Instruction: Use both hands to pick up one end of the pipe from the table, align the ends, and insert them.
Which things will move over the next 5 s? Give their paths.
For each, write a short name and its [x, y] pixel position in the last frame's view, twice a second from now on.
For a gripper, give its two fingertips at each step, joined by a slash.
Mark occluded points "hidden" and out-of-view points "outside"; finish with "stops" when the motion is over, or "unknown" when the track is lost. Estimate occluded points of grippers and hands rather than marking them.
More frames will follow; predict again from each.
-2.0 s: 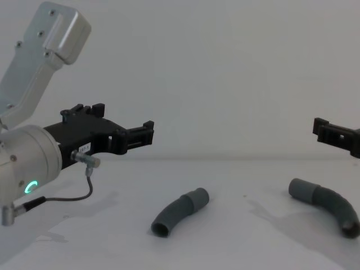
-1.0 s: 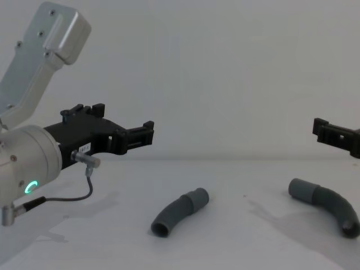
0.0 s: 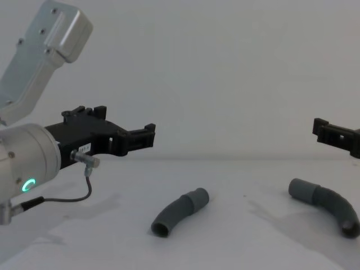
left gripper: [152, 135]/[101, 113] [166, 146]/[118, 126] [180, 157]/[134, 138] [190, 172]/[146, 153] [197, 190]/[154, 169] [201, 198]/[160, 178] [204, 203]/[163, 183] [206, 208]/[166, 188] [207, 211]/[168, 193] [205, 213]/[170, 196] [199, 212]/[178, 200]

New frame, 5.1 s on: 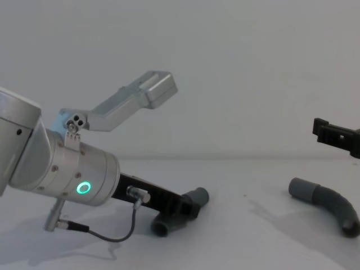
right gripper: [316, 127]/[359, 114] [314, 133]/[359, 121] [312, 144]/[359, 131] [309, 168]/[357, 153] [312, 184]/[358, 172] [308, 191]/[352, 181] [303, 200]/[347, 190] [304, 204]/[344, 196] [310, 203]/[340, 196] [316, 203]/[337, 196] [321, 198]/[335, 192]

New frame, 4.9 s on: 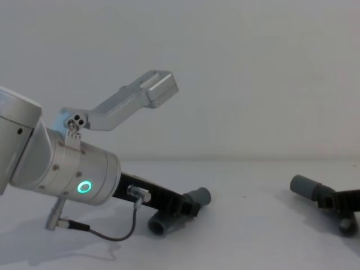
gray hose with white connector: [182, 209] [187, 187] [192, 165] [183, 165] [181, 168] [203, 168] [225, 171] [234, 171] [237, 170] [239, 169] [242, 168]
gray hose with open socket: [328, 201] [330, 177] [332, 152] [339, 146] [349, 154] [358, 165] [358, 175] [359, 178] stops
left gripper: [197, 210]/[184, 201] [203, 191]/[191, 180] [208, 171]/[198, 158] [195, 173]/[186, 157] [191, 177]/[183, 158] [207, 179]/[204, 156] [227, 183]/[227, 159] [234, 183]/[236, 159] [237, 183]/[238, 158] [239, 182]/[240, 156] [242, 181]/[243, 154]
right gripper: [321, 202]/[335, 196] [322, 178]/[338, 172] [323, 153]/[340, 148] [333, 151]/[349, 144] [350, 161]/[359, 150] [359, 174]/[359, 159] [359, 188]/[359, 169] [359, 193]/[359, 173] stops

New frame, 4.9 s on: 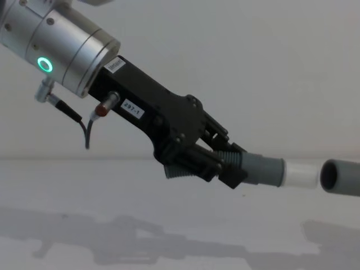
gray hose with white connector: [241, 169] [245, 163] [248, 158] [242, 164] [235, 162] [230, 158] [230, 158] [228, 158] [221, 162] [214, 163] [211, 162]
left gripper: [241, 182]/[242, 155] [245, 177]/[246, 149] [249, 172]/[249, 143] [241, 178]/[243, 149] [235, 176]/[237, 147] [231, 172]/[233, 145] [230, 171]/[232, 144] [228, 172]/[230, 145] [221, 175]/[224, 148] [214, 177]/[218, 149] [211, 176]/[214, 148]
right gripper: [359, 195]/[359, 174] [359, 195]/[359, 175] [359, 196]/[359, 175] [359, 195]/[359, 175] [359, 195]/[359, 174] [359, 194]/[359, 174] [359, 193]/[359, 173] [359, 194]/[359, 173] [359, 195]/[359, 174] [359, 192]/[359, 173] [359, 187]/[359, 169]

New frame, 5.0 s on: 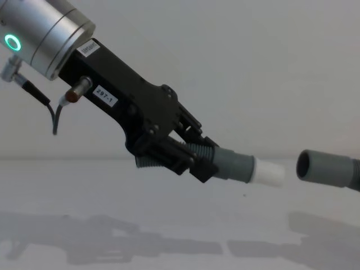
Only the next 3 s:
gray hose with white connector: [211, 162] [211, 160] [218, 156] [222, 156] [226, 154] [231, 150] [233, 148]
left gripper: [211, 176]/[214, 148] [212, 174]/[215, 147] [218, 170]/[220, 143] [222, 169]/[224, 143] [226, 168]/[227, 141] [231, 163]/[232, 136] [233, 161]/[234, 134]

